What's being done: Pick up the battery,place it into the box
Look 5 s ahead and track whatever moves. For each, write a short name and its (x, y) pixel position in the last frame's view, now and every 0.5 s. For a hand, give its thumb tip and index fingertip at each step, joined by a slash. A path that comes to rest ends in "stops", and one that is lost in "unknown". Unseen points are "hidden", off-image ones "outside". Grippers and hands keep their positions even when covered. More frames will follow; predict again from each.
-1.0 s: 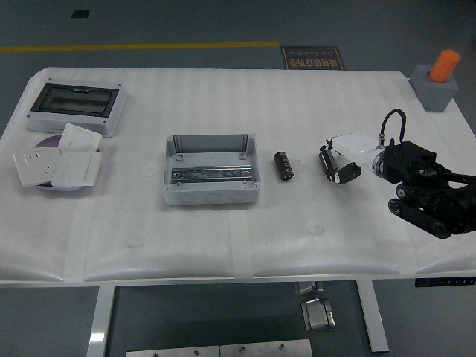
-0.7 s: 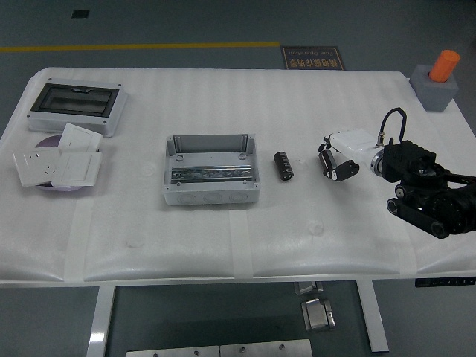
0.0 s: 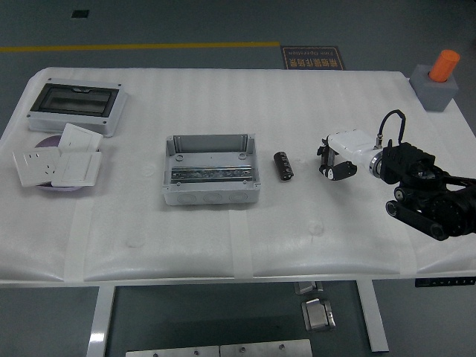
dark cylindrical battery: (327, 160) (288, 135) (218, 137) (219, 163) (212, 186) stops
white and black robot hand: (321, 169)/(319, 152) (282, 145)/(279, 125) (214, 148)/(209, 124) (218, 173)/(214, 143) (246, 173)/(243, 118) (271, 178)/(268, 129) (279, 188)/(273, 145) (284, 182)/(277, 144) (281, 182)/(274, 148) (282, 180)/(276, 151) (287, 179)/(277, 151)

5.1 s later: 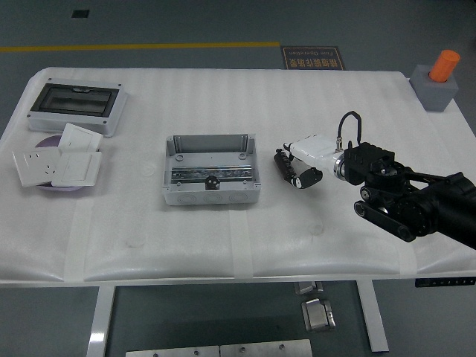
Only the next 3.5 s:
dark cylindrical battery: (285, 167) (275, 141) (215, 141) (224, 156) (230, 178) (235, 181) stops
white and black robot hand: (289, 179)/(277, 151) (277, 155)/(269, 123) (217, 158)/(208, 120) (219, 169)/(222, 124) (240, 147)/(259, 92) (345, 106)/(379, 67) (403, 82)/(443, 50) (422, 76)/(463, 47)

